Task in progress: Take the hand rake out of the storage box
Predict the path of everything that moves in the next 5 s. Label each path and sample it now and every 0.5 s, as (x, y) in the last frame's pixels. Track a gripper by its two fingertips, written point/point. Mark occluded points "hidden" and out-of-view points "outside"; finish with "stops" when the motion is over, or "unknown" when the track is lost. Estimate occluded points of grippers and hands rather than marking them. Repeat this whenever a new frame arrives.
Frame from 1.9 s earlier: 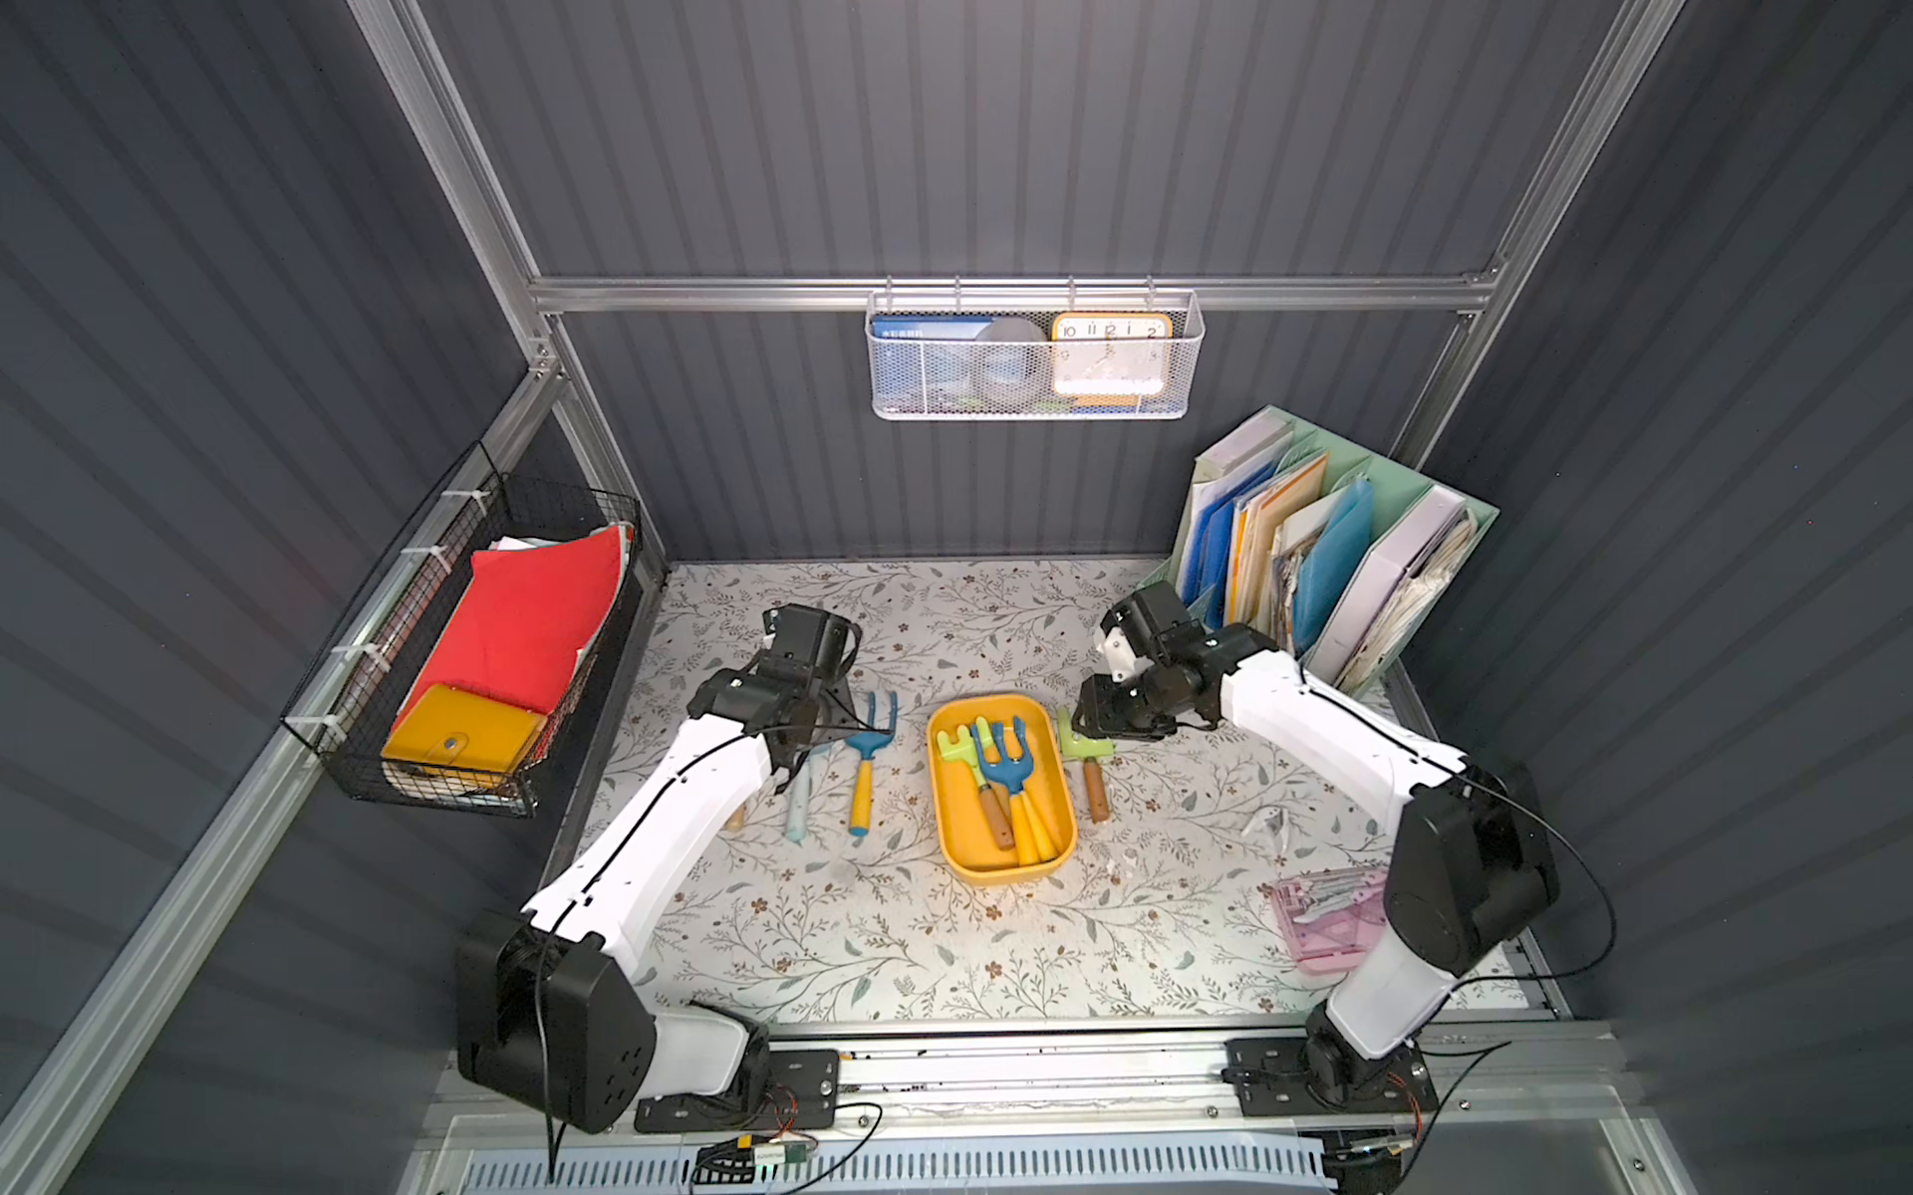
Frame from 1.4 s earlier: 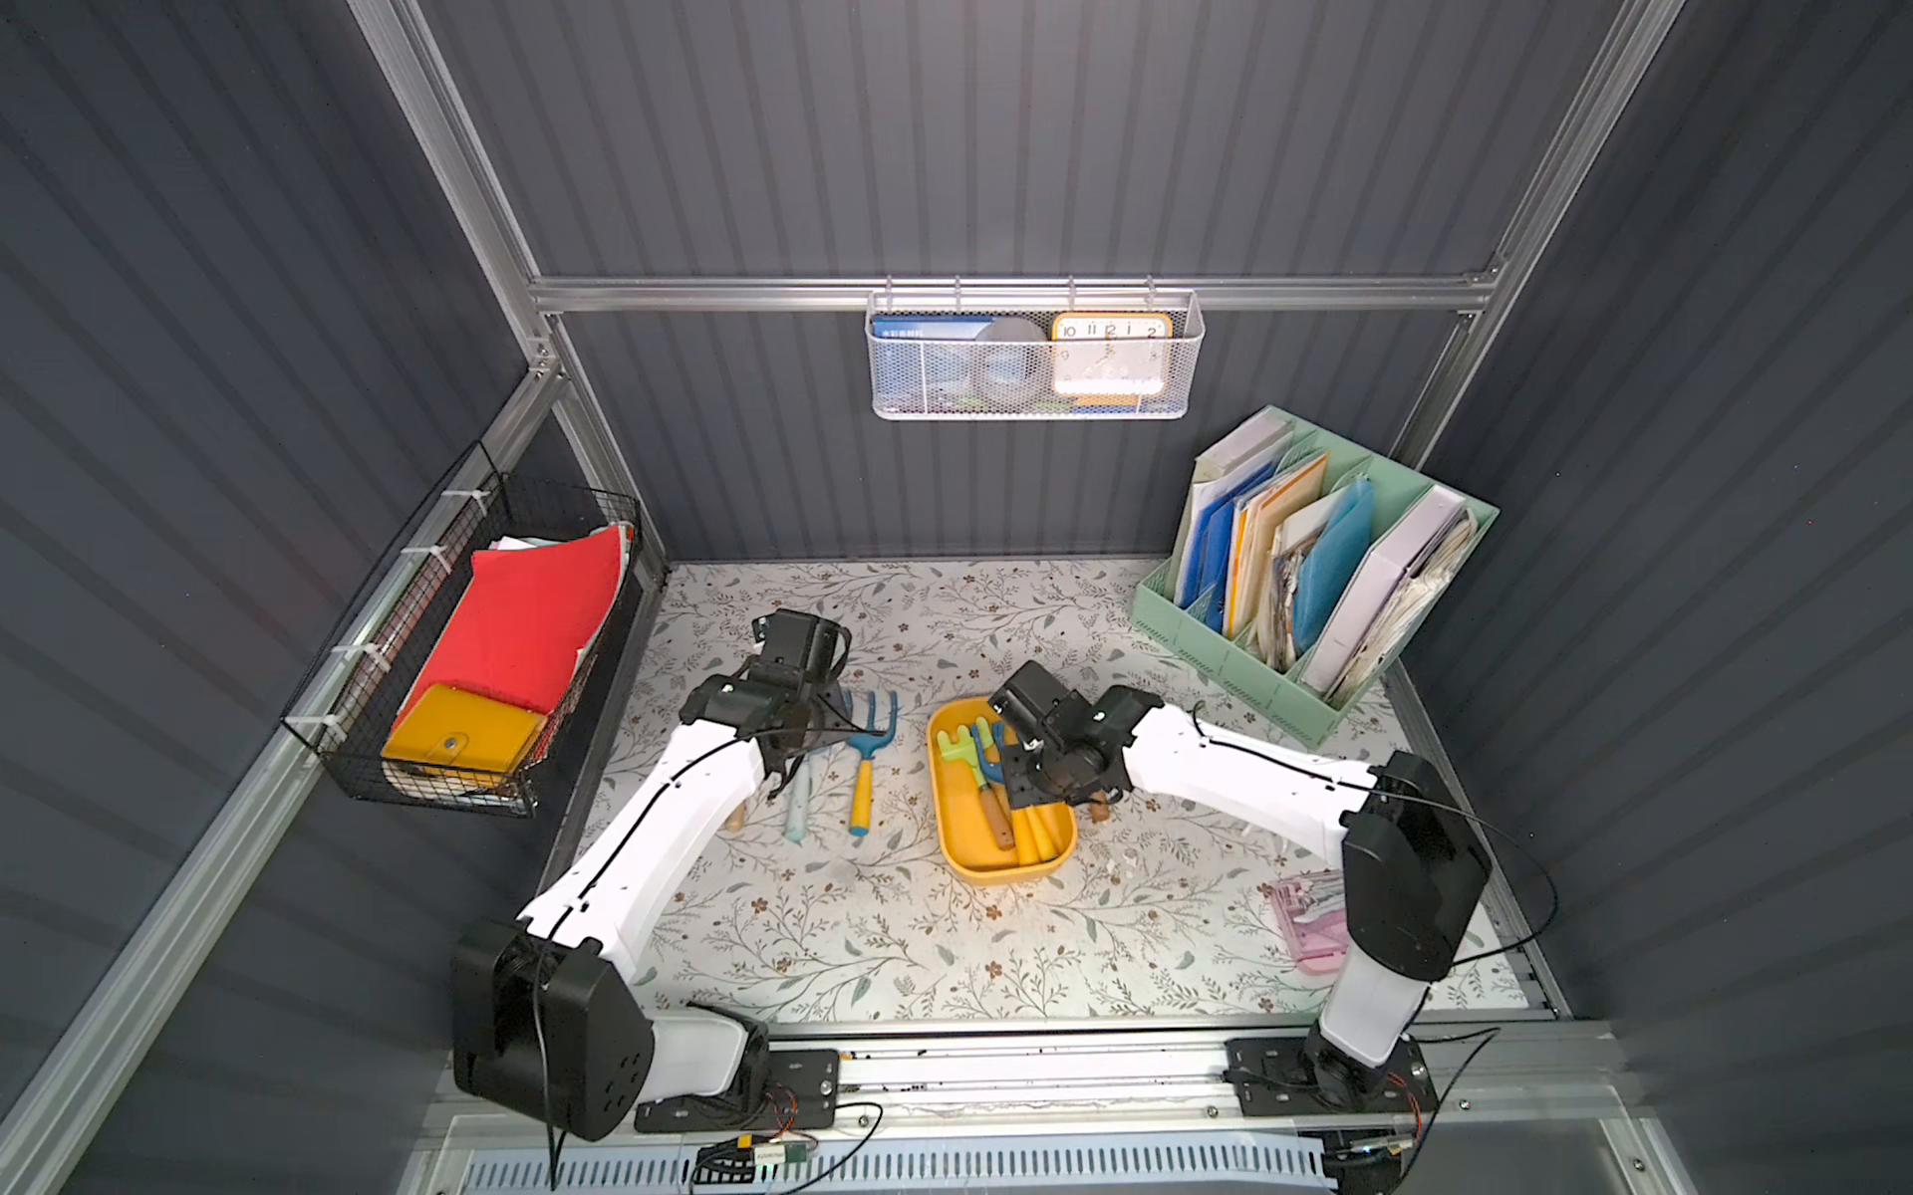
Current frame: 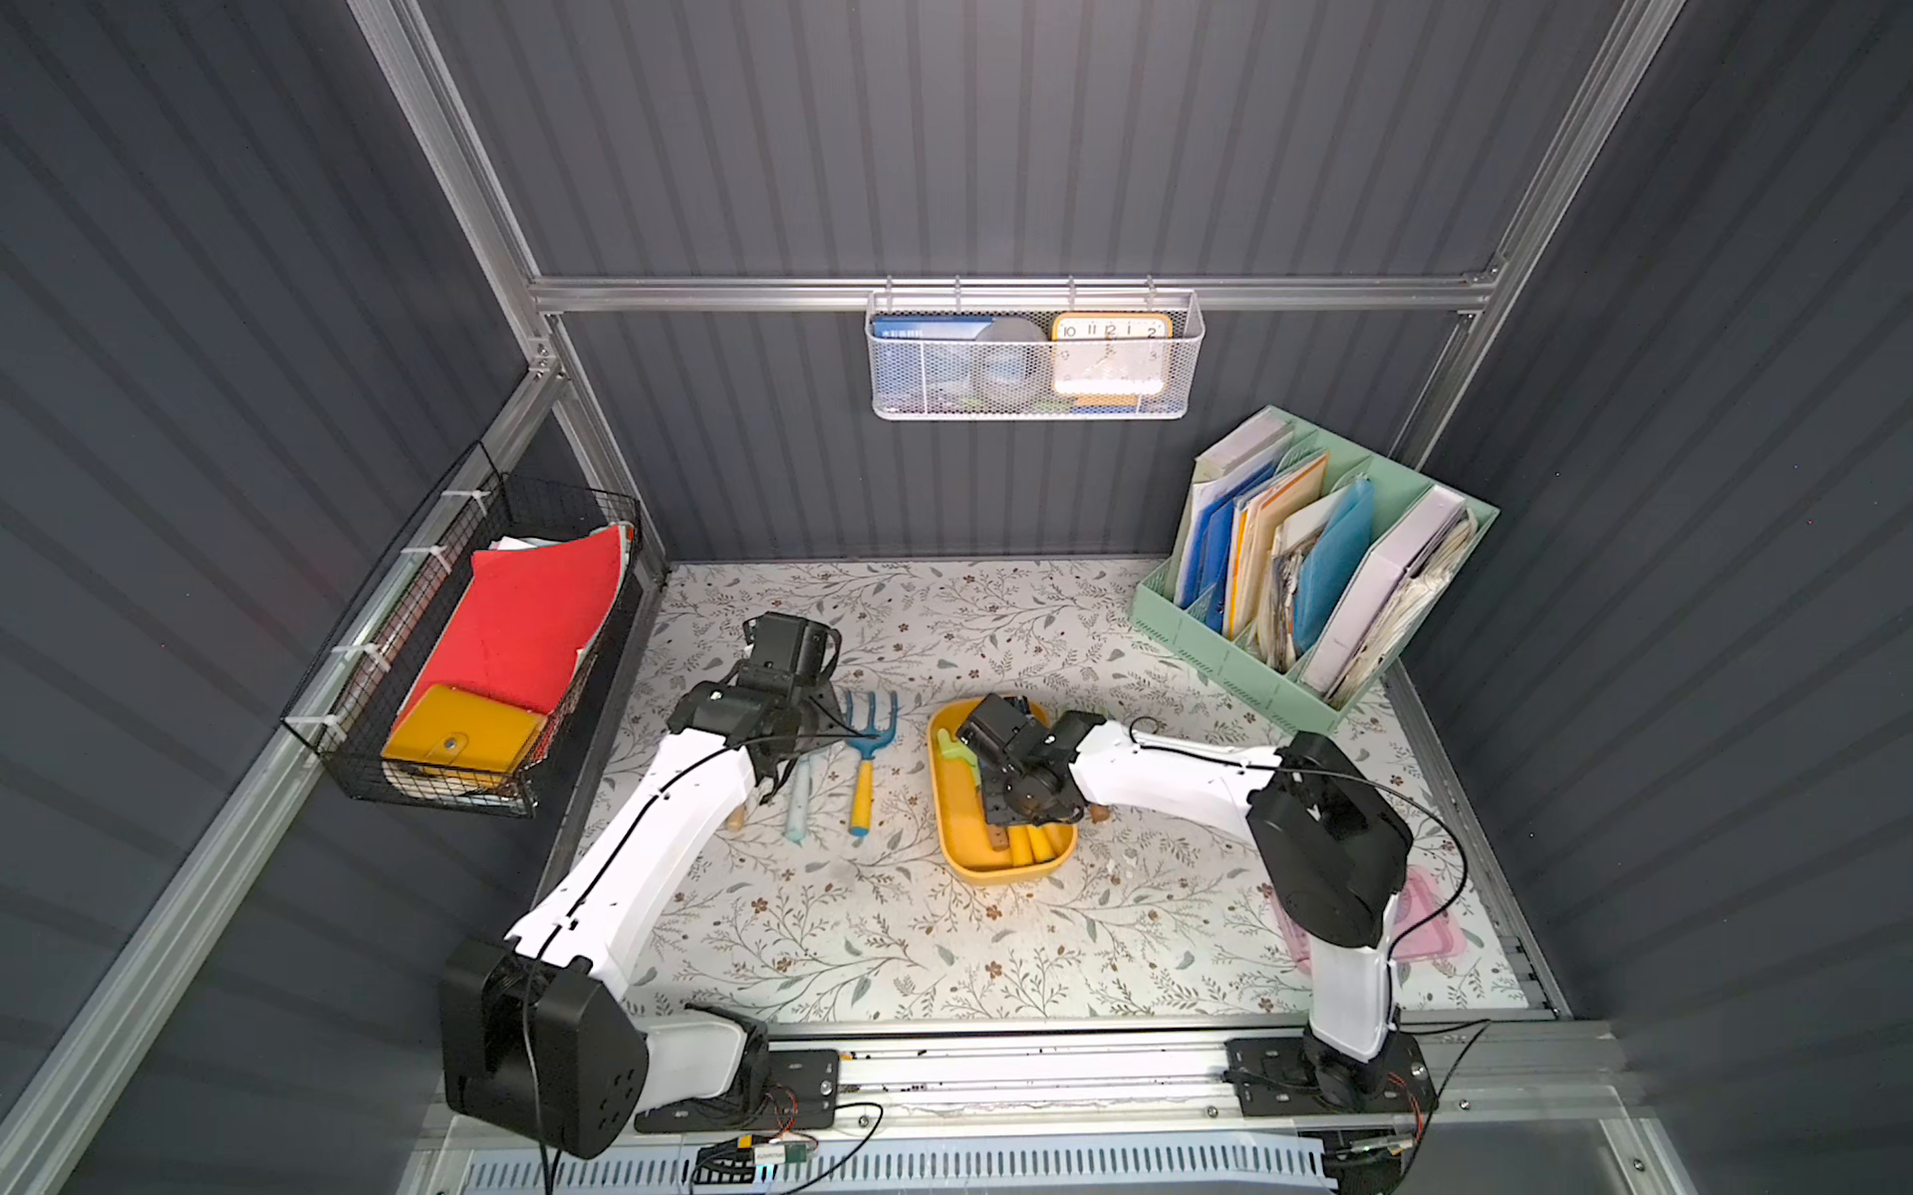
blue rake with yellow handle: (1007, 789) (1001, 789) (998, 789) (998, 789) (998, 789) (998, 789) (1001, 747) (1091, 687) (1151, 741) (1154, 762) (1148, 769)
right gripper: (992, 813)/(1019, 810) (986, 804)/(1016, 801) (989, 780)/(1019, 777) (983, 798)/(1013, 795) (986, 816)/(1013, 813) (992, 816)/(1010, 813) (998, 783)/(1019, 780) (1088, 729)/(1109, 726) (1151, 768)/(1169, 765) (1151, 783)/(1169, 780) (1145, 789)/(1163, 786)

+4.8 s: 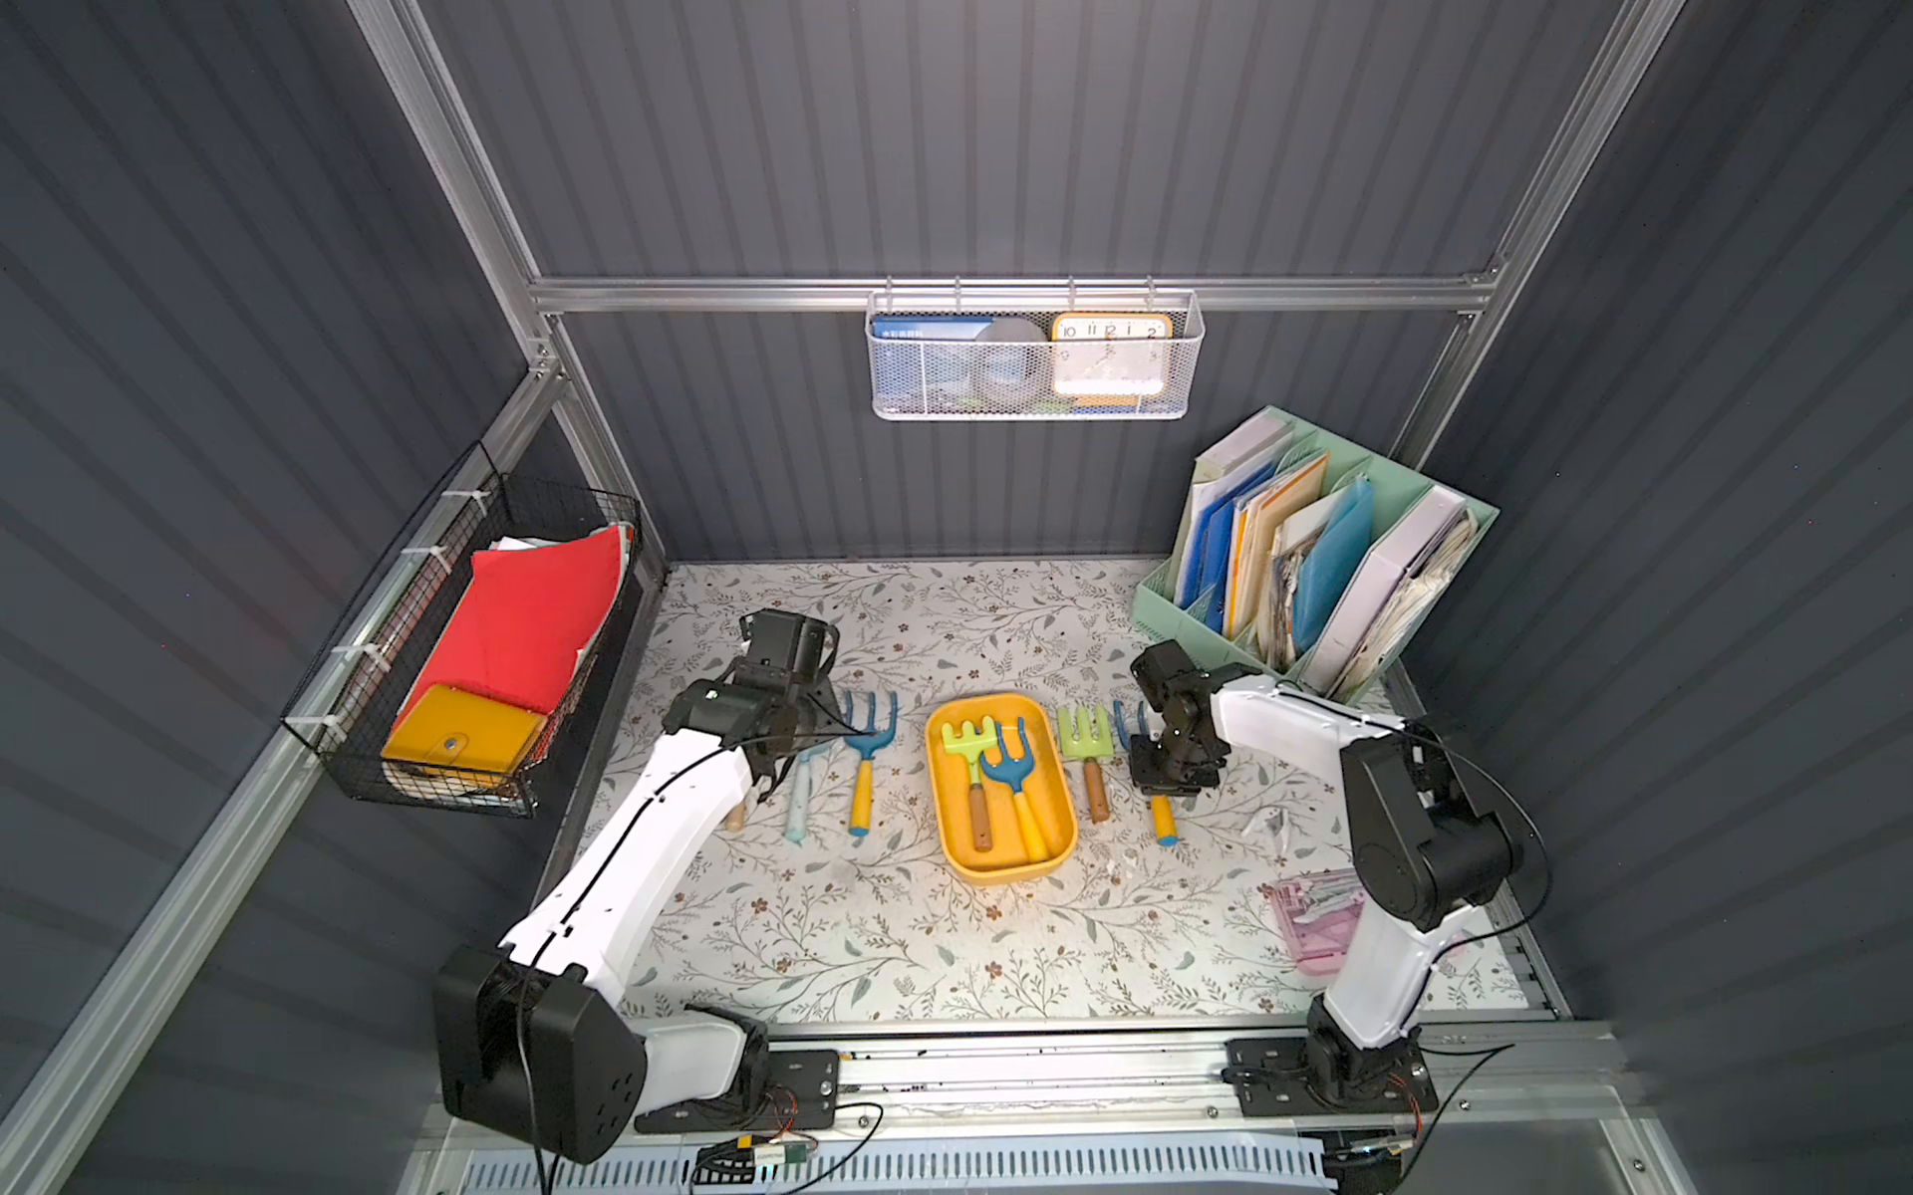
green rake with wooden handle: (974, 780) (974, 780) (974, 780) (974, 780) (974, 780) (974, 780) (974, 780) (978, 769) (1021, 706) (1148, 736) (1207, 758)
right gripper: (1145, 789)/(1163, 786) (1145, 791)/(1165, 788) (1144, 792)/(1168, 789) (1135, 770)/(1166, 767) (1060, 756)/(1093, 753) (987, 789)/(1018, 786) (960, 813)/(989, 810) (970, 807)/(988, 804) (1018, 749)/(1036, 746) (1145, 768)/(1163, 765) (1203, 783)/(1221, 780)

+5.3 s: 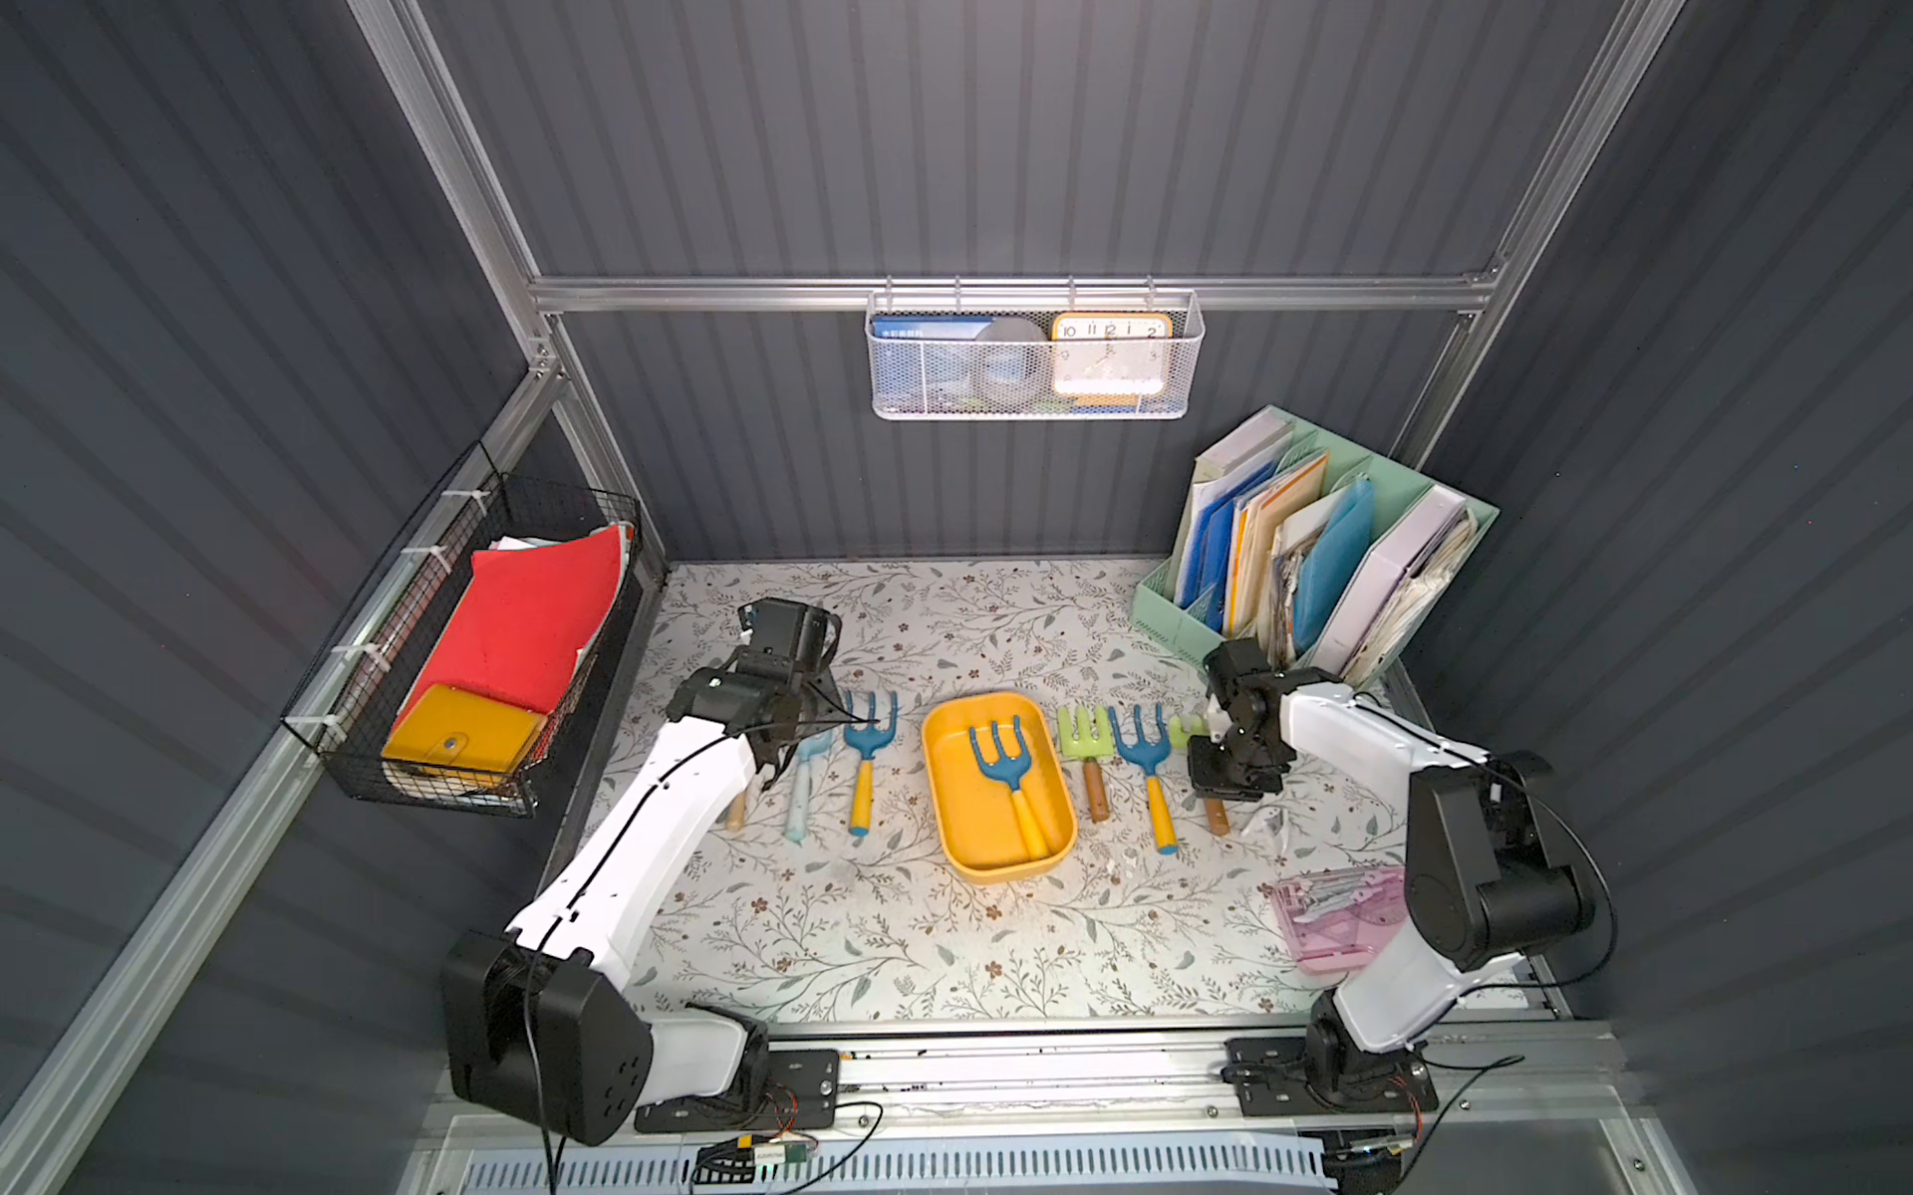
blue rake with yellow handle: (1010, 783) (1010, 783) (1010, 783) (1010, 783) (1010, 783) (1010, 783) (1010, 771) (1031, 724) (1101, 731) (1112, 746) (1092, 750)
left gripper: (756, 759)/(789, 759) (756, 757)/(789, 757) (755, 756)/(788, 756) (754, 756)/(787, 756) (756, 756)/(789, 756) (757, 757)/(790, 757) (774, 759)/(807, 760) (856, 755)/(890, 757) (915, 776)/(949, 774) (922, 784)/(946, 781) (910, 784)/(925, 782)
right gripper: (1202, 792)/(1220, 789) (1196, 795)/(1219, 792) (1186, 778)/(1217, 775) (1140, 749)/(1173, 746) (1012, 798)/(1044, 792) (1004, 812)/(1035, 807) (1005, 801)/(1026, 798) (1030, 762)/(1051, 759) (1098, 767)/(1119, 764) (1109, 780)/(1130, 777) (1089, 780)/(1110, 777)

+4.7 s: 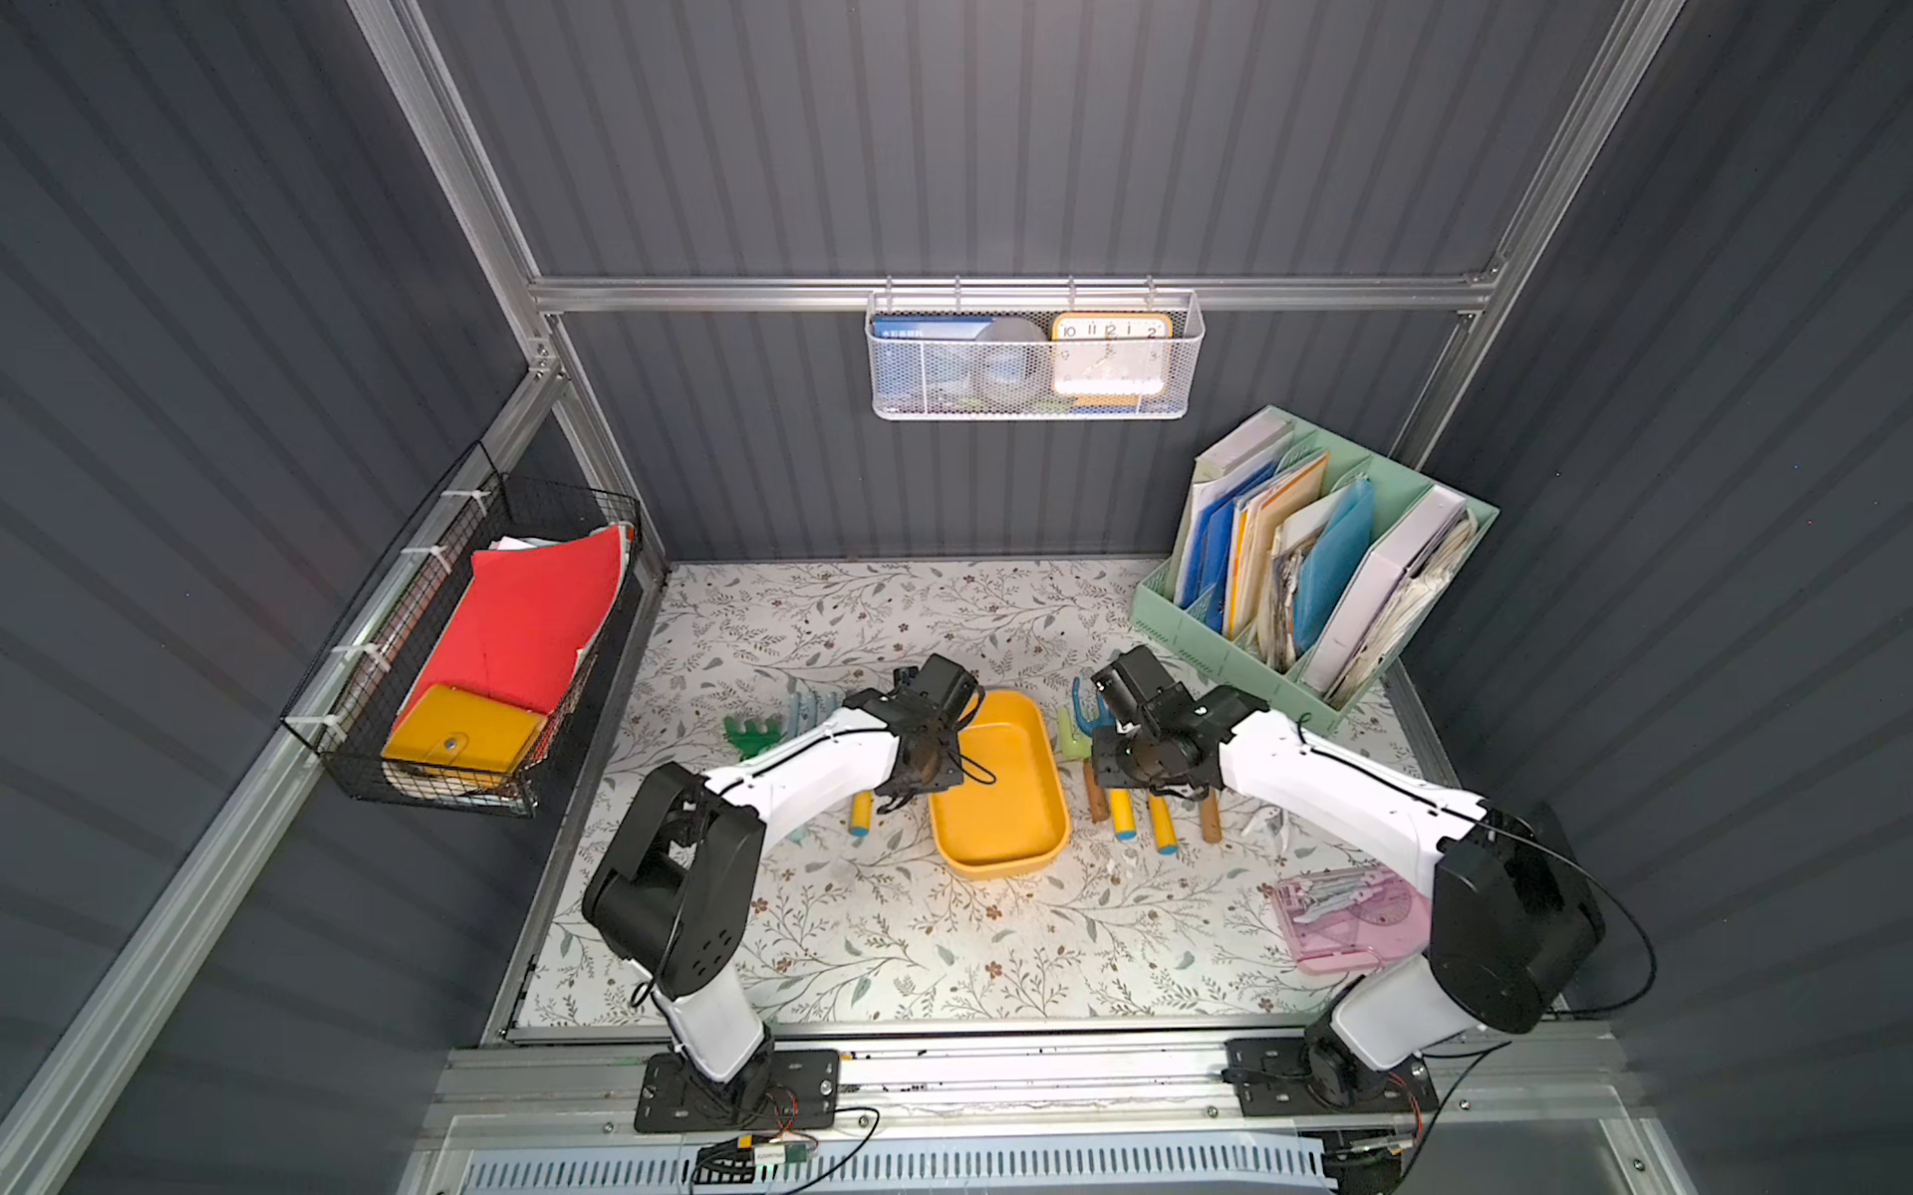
yellow storage box: (995, 783) (970, 781) (945, 780) (945, 780) (945, 780) (945, 780) (947, 780) (953, 786) (955, 809) stops
blue rake with yellow handle: (1109, 750) (1078, 750) (1046, 750) (1037, 753) stops
left gripper: (924, 786)/(939, 783) (898, 783)/(913, 781) (873, 780)/(888, 780) (867, 765)/(903, 765) (858, 750)/(894, 750) (863, 770)/(899, 770) (872, 782)/(893, 782) (882, 792)/(897, 792) (884, 813)/(899, 813) (882, 824)/(900, 824) (810, 757)/(831, 755)
right gripper: (1106, 783)/(1127, 780) (1075, 778)/(1096, 775) (1043, 774)/(1064, 771) (1031, 774)/(1052, 771) (1028, 783)/(1052, 780) (1053, 733)/(1085, 732) (1073, 731)/(1106, 731) (1079, 735)/(1112, 735) (1083, 733)/(1116, 733) (1085, 732)/(1118, 732) (1170, 698)/(1202, 698)

